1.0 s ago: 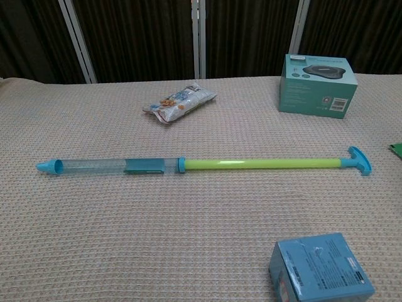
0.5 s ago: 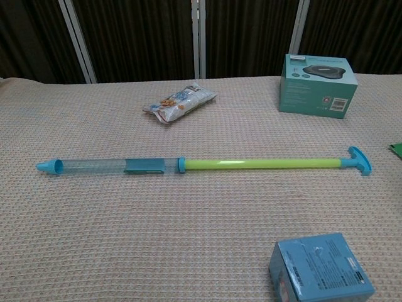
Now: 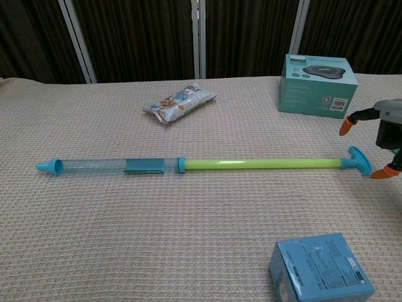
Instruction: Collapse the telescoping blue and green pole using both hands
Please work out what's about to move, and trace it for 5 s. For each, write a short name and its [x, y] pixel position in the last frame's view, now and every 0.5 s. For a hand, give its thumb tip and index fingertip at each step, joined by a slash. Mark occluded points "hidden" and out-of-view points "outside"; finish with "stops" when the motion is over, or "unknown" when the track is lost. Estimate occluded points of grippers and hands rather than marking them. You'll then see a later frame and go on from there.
blue and green telescoping pole: [203, 165] [203, 165] [203, 165] [203, 165] [203, 163] [205, 159] [205, 158] [207, 157] [209, 150] [210, 148] [211, 155]
left robot hand: outside outside outside outside [9, 151]/[22, 97] [51, 164]/[68, 142] [61, 169]/[75, 150] [67, 169]/[76, 156] [83, 160]/[92, 147] [120, 158]/[127, 144] [119, 159]/[130, 136]
right robot hand: [371, 176]/[341, 135] [347, 167]/[339, 153] [334, 170]/[328, 159] [328, 170]/[325, 160] [328, 168]/[327, 158] [332, 164]/[330, 154] [332, 163]/[330, 154] [332, 161]/[331, 152] [316, 155]/[313, 144] [283, 153]/[280, 143] [283, 155]/[273, 135]

